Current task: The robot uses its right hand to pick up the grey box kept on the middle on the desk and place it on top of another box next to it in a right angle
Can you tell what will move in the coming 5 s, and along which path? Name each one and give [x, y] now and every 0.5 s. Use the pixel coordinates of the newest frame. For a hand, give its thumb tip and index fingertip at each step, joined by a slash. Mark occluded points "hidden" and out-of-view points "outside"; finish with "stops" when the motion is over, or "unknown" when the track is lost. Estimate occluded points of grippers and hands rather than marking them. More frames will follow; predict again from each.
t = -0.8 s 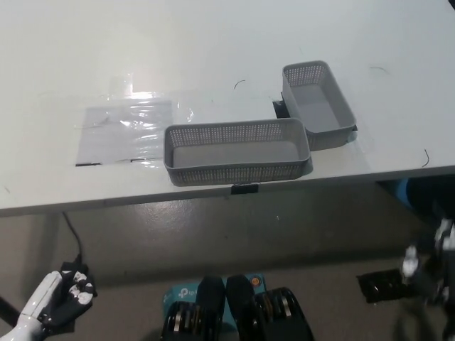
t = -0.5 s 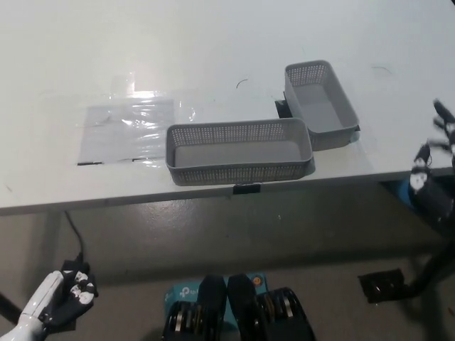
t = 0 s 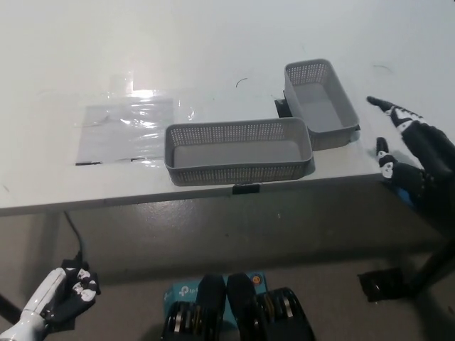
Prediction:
grey perforated plastic box: [321, 104] [321, 104] [321, 104] [321, 104] [322, 105] [325, 102] [343, 89] [341, 83] [345, 60] [333, 44] [277, 97]
left hand: [75, 286]/[80, 271] [76, 283]/[81, 268] [77, 278]/[82, 263] [74, 276]/[79, 261] [70, 275]/[76, 260] [68, 273]/[74, 257] [65, 269]/[72, 255] [65, 271]/[71, 256] [65, 272]/[71, 257] [65, 271]/[70, 257] [65, 267]/[71, 252]
right hand: [380, 138]/[368, 99] [352, 128]/[334, 85] [328, 122]/[308, 77] [333, 146]/[313, 105] [327, 158]/[311, 122] [323, 149]/[309, 121] [331, 134]/[319, 118] [324, 126]/[317, 107] [324, 101]/[322, 78] [311, 82]/[312, 56] [257, 125]/[255, 99]

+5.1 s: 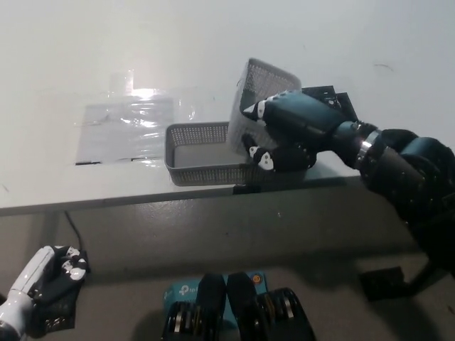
grey perforated plastic box: [264, 112] [265, 136] [268, 138] [263, 102] [262, 87] [255, 96] [258, 117] [267, 133] [259, 135] [247, 136] [246, 136]
right hand: [245, 136]/[242, 112] [240, 163]/[232, 143] [236, 181]/[232, 164] [230, 153]/[225, 138] [226, 136]/[222, 120] [217, 132]/[217, 115] [220, 151]/[221, 135] [233, 172]/[231, 156] [229, 174]/[223, 148] [241, 181]/[201, 124] [258, 182]/[202, 111]

